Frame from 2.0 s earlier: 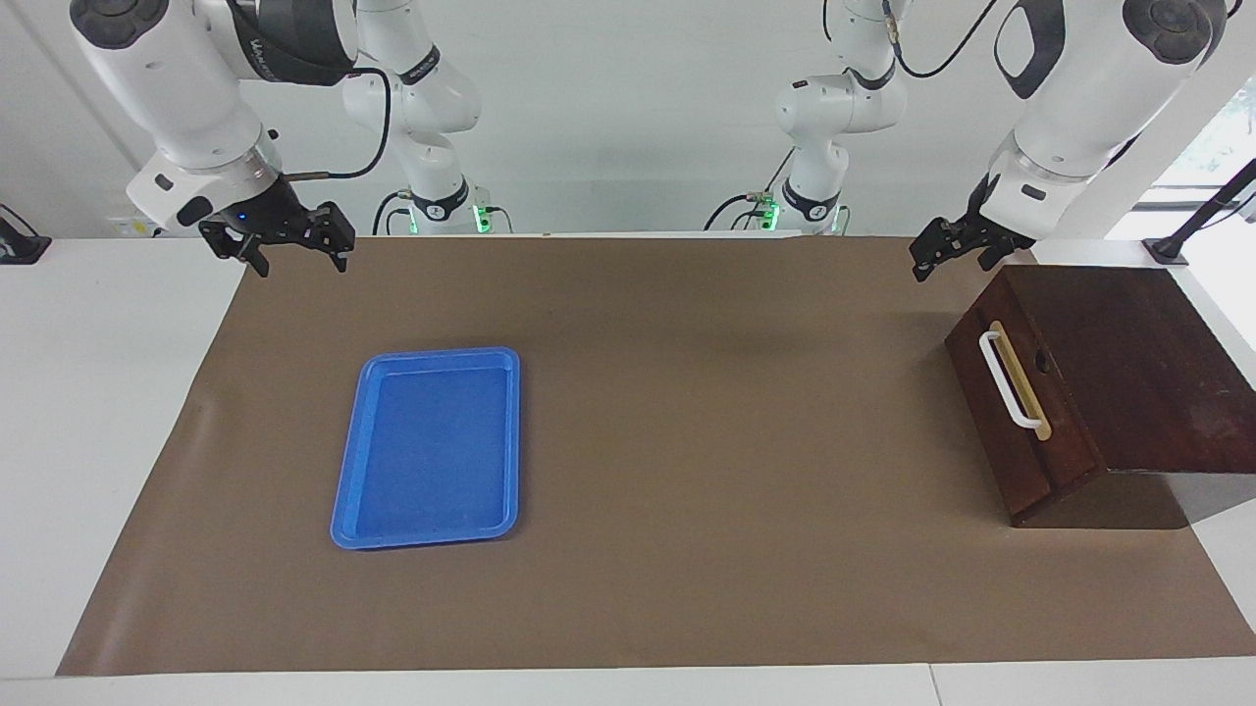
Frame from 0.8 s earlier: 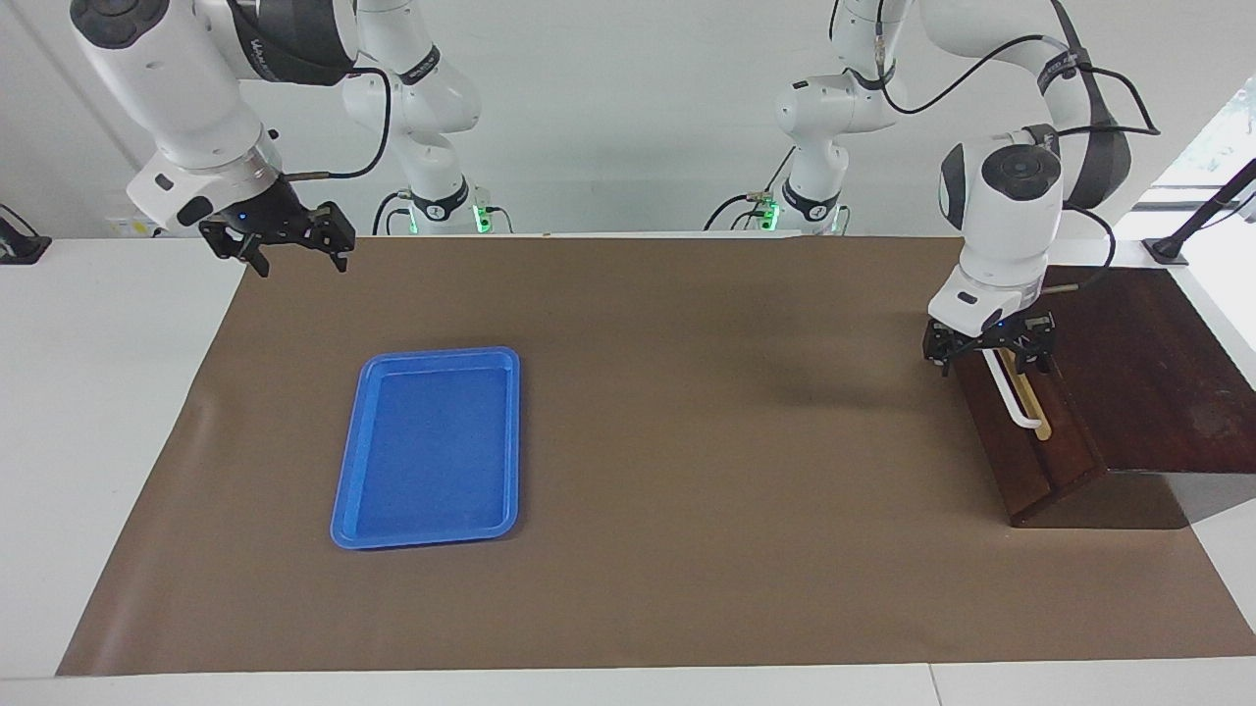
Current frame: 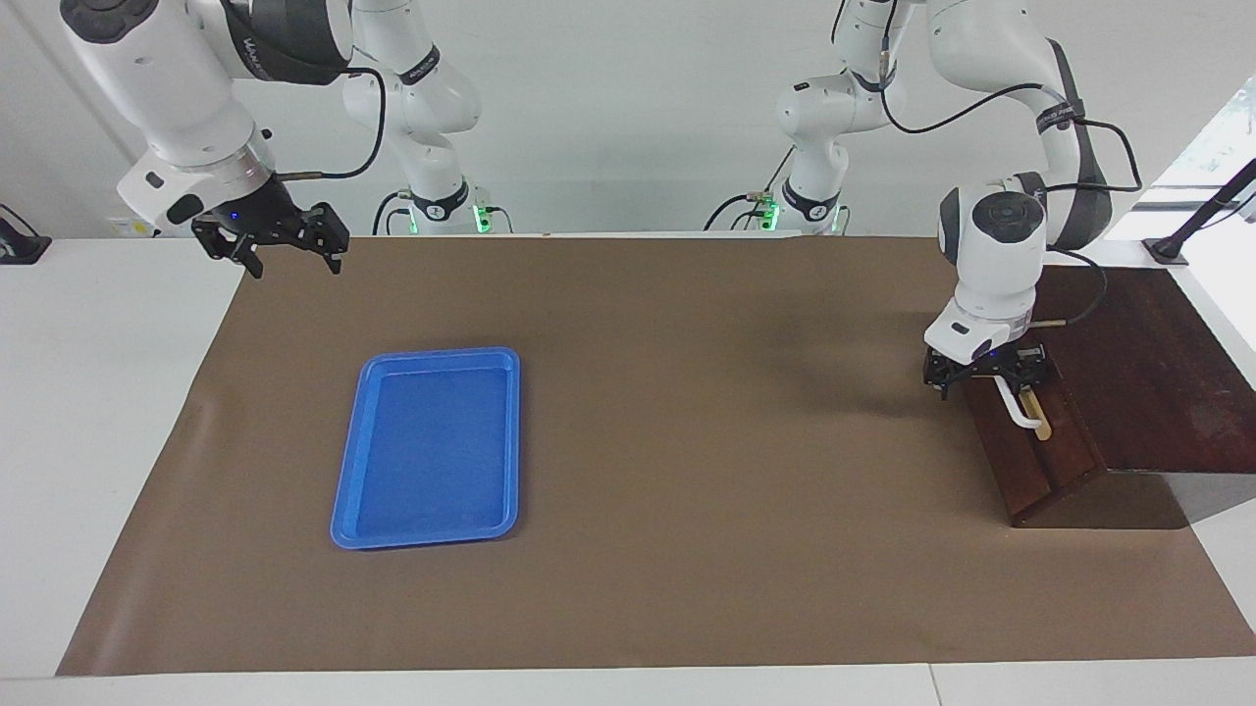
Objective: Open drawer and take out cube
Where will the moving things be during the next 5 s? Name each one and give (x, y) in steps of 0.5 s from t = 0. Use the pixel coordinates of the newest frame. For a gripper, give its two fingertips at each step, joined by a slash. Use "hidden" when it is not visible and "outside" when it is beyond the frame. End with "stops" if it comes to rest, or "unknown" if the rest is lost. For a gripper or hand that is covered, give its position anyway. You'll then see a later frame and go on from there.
wooden drawer with white handle: (1103, 384) (1016, 384) (971, 384) stops
yellow cube: hidden (977, 359) (916, 360) (911, 359) (911, 359) (912, 360) (913, 361) (867, 349) (782, 336) (654, 320) (628, 319)
robot's left gripper: (949, 397)/(1014, 396) (847, 402)/(906, 393) (814, 389)/(871, 377) (930, 363)/(975, 333) (944, 376)/(951, 331) (936, 379)/(930, 335) (937, 377)/(932, 351) (900, 359)/(892, 333) (746, 344)/(735, 318) (665, 331)/(654, 307) (652, 330)/(642, 306)
robot's right gripper: (260, 272)/(333, 269) (258, 284)/(333, 279) (248, 286)/(324, 281) (231, 282)/(308, 278) (206, 273)/(284, 266) (207, 273)/(285, 266) (214, 274)/(291, 267) (309, 282)/(372, 285) (454, 315)/(493, 344) (544, 338)/(570, 376) (589, 350)/(610, 393)

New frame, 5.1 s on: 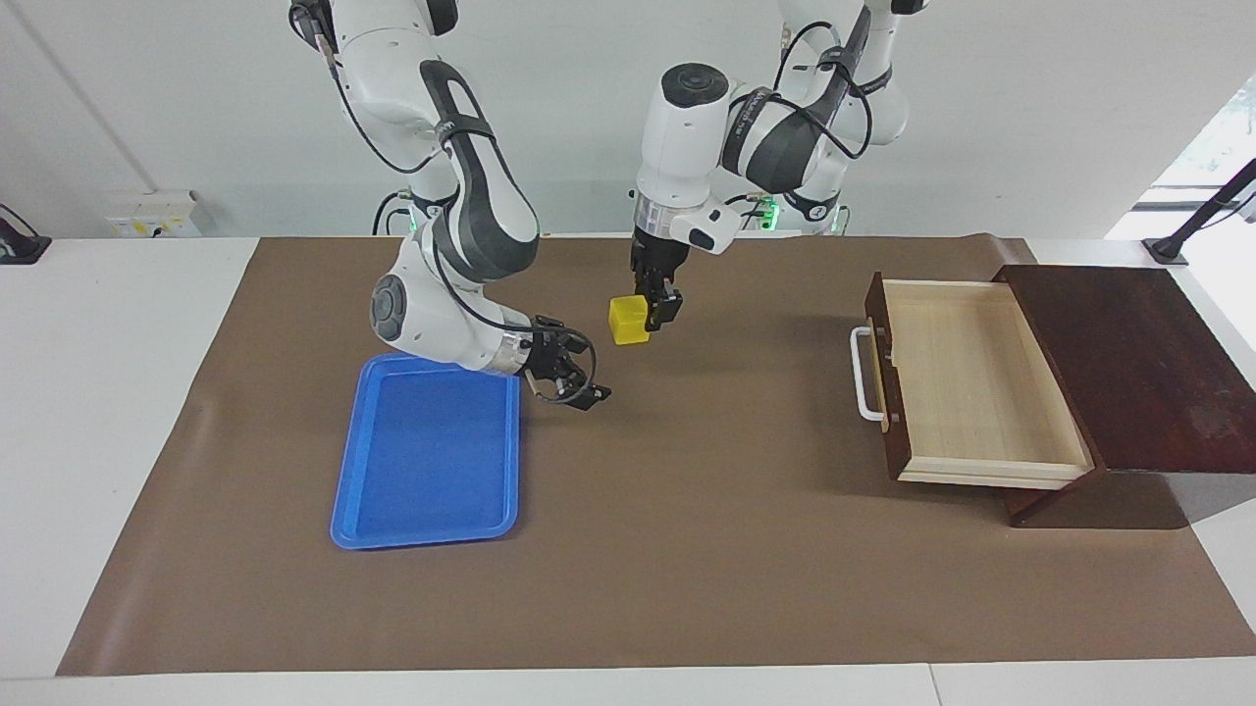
robot's left gripper: (652, 331)/(642, 306) (659, 335)/(648, 311) (662, 337)/(650, 312) (661, 337)/(649, 313) (661, 337)/(649, 312) (661, 337)/(649, 312) (660, 337)/(648, 312) (660, 336)/(648, 312) (658, 334)/(647, 310) (662, 336)/(650, 310) (773, 383)/(741, 339)
robot's right gripper: (593, 348)/(614, 392) (609, 331)/(629, 376) (607, 299)/(627, 341) (608, 305)/(626, 345) (609, 308)/(626, 347) (625, 307)/(642, 345) (625, 308)/(640, 346) (622, 312)/(635, 349) (628, 322)/(635, 347) stops

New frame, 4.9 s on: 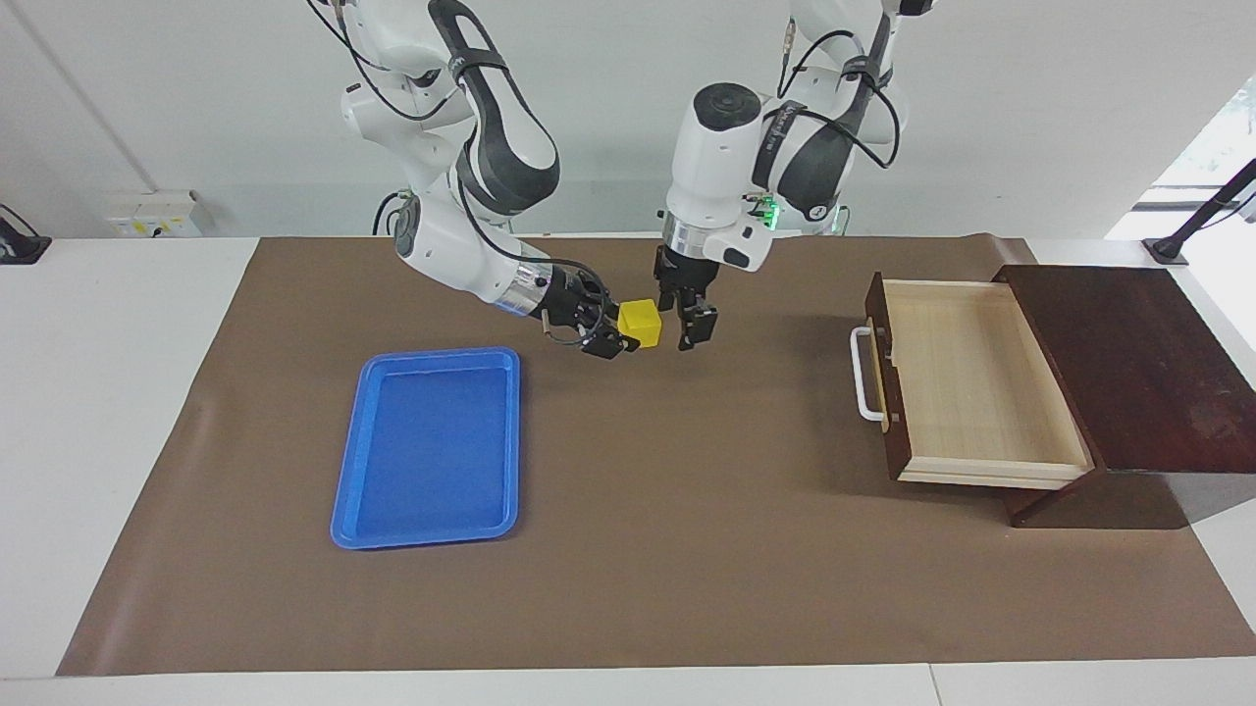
wooden drawer with white handle: (970, 384) (970, 384) (990, 384) (1086, 382) (1099, 382) stops
yellow cube: (638, 324) (614, 333) (471, 414) (473, 412) stops
robot's left gripper: (742, 371)/(710, 328) (851, 411)/(825, 364) (909, 416)/(898, 368) (1018, 406)/(998, 359) (1033, 402)/(1017, 355) (965, 387)/(983, 344) (929, 284)/(985, 263) (911, 271)/(971, 256) (903, 259)/(961, 245) (919, 258)/(977, 244) (925, 258)/(983, 243)
robot's right gripper: (627, 322)/(634, 347) (547, 354)/(545, 384) (464, 409)/(459, 439) (470, 405)/(467, 434) (479, 392)/(479, 420) (468, 388)/(466, 432) (451, 400)/(450, 445) (404, 407)/(419, 447) (323, 358)/(372, 377) (243, 301)/(315, 302) (229, 250)/(306, 246)

